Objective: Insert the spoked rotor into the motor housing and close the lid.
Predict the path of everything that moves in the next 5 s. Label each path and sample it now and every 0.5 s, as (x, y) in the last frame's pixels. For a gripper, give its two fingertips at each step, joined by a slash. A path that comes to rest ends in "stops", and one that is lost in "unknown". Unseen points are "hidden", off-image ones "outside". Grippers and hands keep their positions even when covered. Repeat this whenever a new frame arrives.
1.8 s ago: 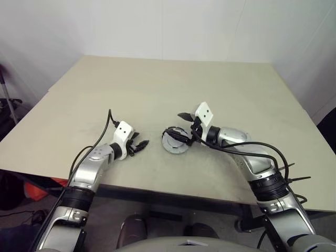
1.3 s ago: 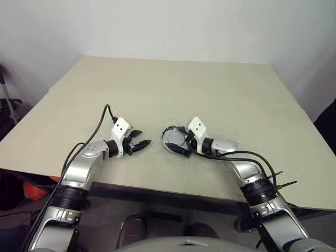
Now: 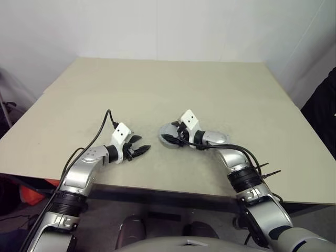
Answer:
left gripper: (151, 145)/(142, 137) (151, 146)/(142, 137) (151, 146)/(142, 137) (152, 146)/(142, 137) (151, 146)/(142, 137) (152, 146)/(142, 137) (152, 146)/(143, 137) (160, 134)/(153, 132) (166, 126)/(162, 130) (166, 131)/(162, 135) (167, 134)/(163, 138)
right gripper: (161, 135)/(171, 123) (162, 134)/(172, 123) (163, 134)/(173, 123) (163, 134)/(173, 123) (164, 136)/(173, 124) (163, 136)/(173, 124) (163, 135)/(172, 124) (163, 137)/(172, 124) (163, 138)/(173, 124) (165, 141)/(175, 125) (171, 133)/(183, 120)

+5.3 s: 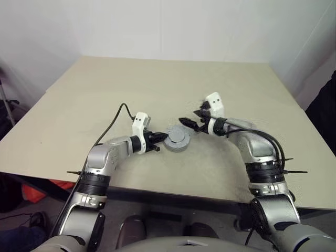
grey round motor housing with lid: (176, 139) (176, 139) (174, 138) (171, 136) (170, 133) (169, 131) (167, 121) (163, 106) (157, 96) (151, 97) (151, 99)
left gripper: (169, 135)/(163, 139) (169, 135)/(163, 139) (166, 135)/(161, 139) (162, 134)/(159, 138) (159, 133)/(155, 137) (155, 125)/(151, 132) (139, 114)/(134, 127) (133, 109)/(132, 118) (132, 99)/(136, 111) (140, 91)/(147, 106) (144, 95)/(147, 107)
right gripper: (178, 119)/(193, 112) (190, 138)/(193, 142) (176, 134)/(182, 141) (167, 131)/(175, 140) (165, 130)/(173, 138) (165, 126)/(172, 135) (164, 114)/(170, 125) (161, 99)/(166, 111) (155, 88)/(161, 102) (149, 90)/(156, 104) (149, 91)/(156, 105)

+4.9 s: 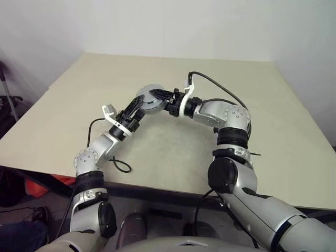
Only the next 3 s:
grey round motor housing with lid: (151, 99) (149, 102) (126, 109) (99, 116) (87, 119) hidden (88, 120)
left gripper: (144, 94)/(147, 107) (143, 98)/(146, 110) (120, 103)/(124, 114) (93, 109)/(96, 120) (86, 107)/(87, 119) (115, 105)/(103, 103) (135, 108)/(119, 98)
right gripper: (149, 91)/(156, 105) (150, 89)/(157, 106) (154, 91)/(161, 107) (159, 93)/(167, 107) (167, 97)/(177, 105) (184, 104)/(196, 97) (195, 114)/(207, 102)

